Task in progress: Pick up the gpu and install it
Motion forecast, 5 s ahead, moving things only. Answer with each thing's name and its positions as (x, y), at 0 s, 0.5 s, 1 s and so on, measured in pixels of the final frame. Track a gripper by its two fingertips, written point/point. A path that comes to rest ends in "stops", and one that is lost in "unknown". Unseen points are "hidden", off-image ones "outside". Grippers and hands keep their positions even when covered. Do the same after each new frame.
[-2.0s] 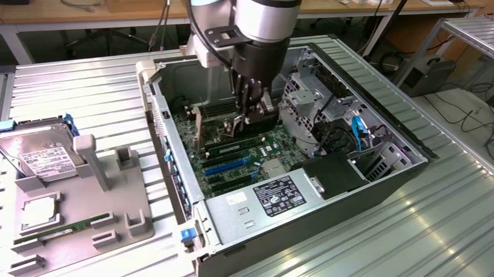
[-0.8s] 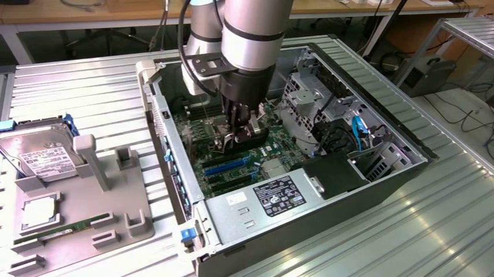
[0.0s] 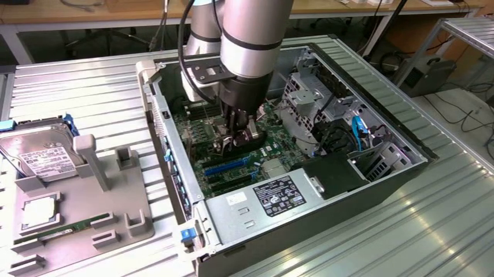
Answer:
gripper: (231, 141)/(234, 148) (231, 142)/(234, 149) (229, 144)/(232, 150) (229, 145)/(232, 151) (229, 147)/(232, 153) (229, 149)/(232, 155) (229, 150)/(232, 157) stops

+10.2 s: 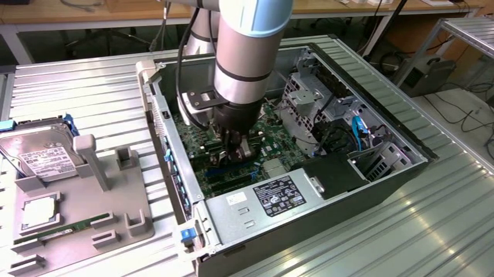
gripper: (225, 154)/(228, 161) (225, 155)/(228, 162) (225, 156)/(228, 163) (225, 156)/(228, 163) (224, 153)/(229, 162) (225, 147)/(230, 157) (226, 145)/(230, 154) (227, 149)/(228, 150) stops

